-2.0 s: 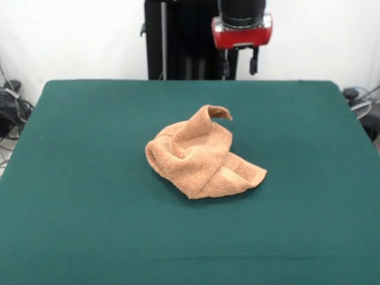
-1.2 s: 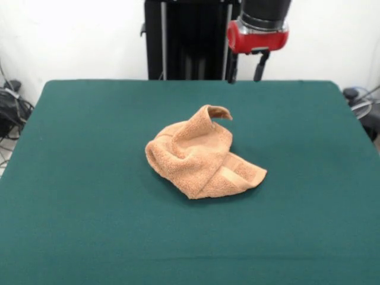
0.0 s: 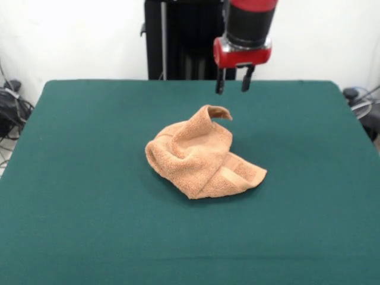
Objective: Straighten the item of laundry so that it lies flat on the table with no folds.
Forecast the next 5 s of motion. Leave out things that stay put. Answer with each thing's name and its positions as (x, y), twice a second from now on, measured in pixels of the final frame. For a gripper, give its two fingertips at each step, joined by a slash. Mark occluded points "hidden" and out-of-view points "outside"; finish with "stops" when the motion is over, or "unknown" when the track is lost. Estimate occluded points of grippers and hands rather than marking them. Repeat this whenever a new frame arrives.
gripper: (242, 91)/(224, 93) (239, 103)/(222, 106) (236, 103)/(219, 105) (235, 91)/(216, 93) (239, 84)/(219, 85) (239, 91)/(219, 92) (235, 96)/(216, 97) (231, 97)/(211, 98) (228, 105)/(207, 106) (229, 116)/(209, 117) (236, 120)/(217, 121)

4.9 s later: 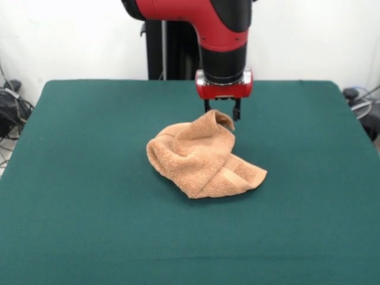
orange towel: (202, 159) (203, 160) (205, 162) (207, 163) (207, 163) (206, 164) (206, 166) (206, 167) stops
gripper: (235, 119)/(215, 120) (239, 120)/(219, 122) (248, 118)/(227, 120) (250, 116)/(228, 119) (253, 117)/(232, 120) (253, 122)/(231, 125) (251, 134)/(229, 137) (252, 138)/(230, 141) (255, 139)/(233, 142) (254, 139)/(234, 142) (243, 143)/(243, 143)

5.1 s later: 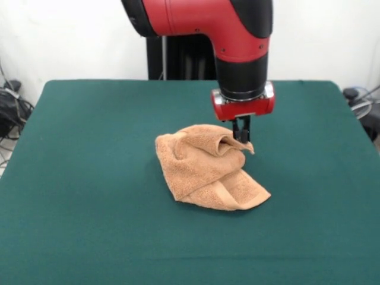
gripper: (243, 143)/(243, 143) (247, 141)/(245, 142) (257, 139)/(236, 143) (258, 144)/(237, 147) (255, 146)/(234, 149) (238, 149)/(237, 149) (234, 149)/(234, 149) (244, 148)/(223, 151) (249, 142)/(228, 145) (257, 126)/(236, 129) (253, 126)/(232, 129)

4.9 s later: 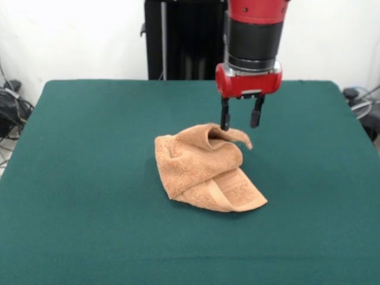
orange towel: (205, 169) (206, 170) (207, 170) (208, 170) (209, 170) (210, 171) (210, 171) (208, 172) (207, 173) (208, 172) (221, 156)
gripper: (250, 128)/(229, 130) (246, 135)/(227, 138) (245, 141)/(225, 144) (246, 144)/(227, 147) (246, 145)/(228, 148) (238, 150)/(238, 150) (239, 149)/(239, 149) (239, 144)/(239, 144) (239, 144)/(239, 144) (244, 119)/(244, 119) (253, 81)/(253, 81)

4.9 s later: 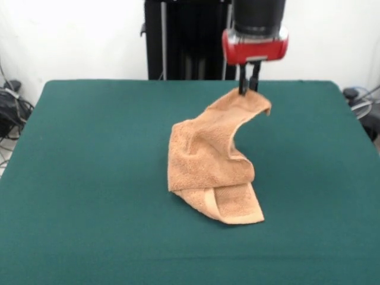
orange towel: (216, 160) (239, 137) (268, 103) (281, 75) (270, 68) (255, 71) (253, 76) (250, 81) (245, 88) (242, 92) (239, 96)
gripper: (249, 95)/(249, 95) (263, 63)/(263, 63) (296, 13)/(296, 13) outside outside outside outside outside outside outside outside

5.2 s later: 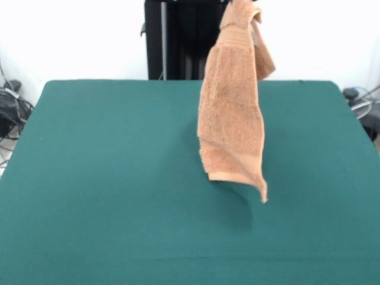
orange towel: (233, 99) (216, 122) (199, 141) (196, 144) (196, 145) (196, 148) (194, 158) (187, 164) (184, 166) (178, 174) (175, 182)
gripper: (240, 2)/(240, 2) (234, 39)/(234, 39) (227, 62)/(227, 62) (228, 69)/(228, 69) (219, 63)/(219, 63) (195, 57)/(195, 57) (163, 74)/(163, 74) (154, 84)/(154, 84) (147, 85)/(147, 85) (132, 98)/(132, 98) (124, 126)/(124, 126)

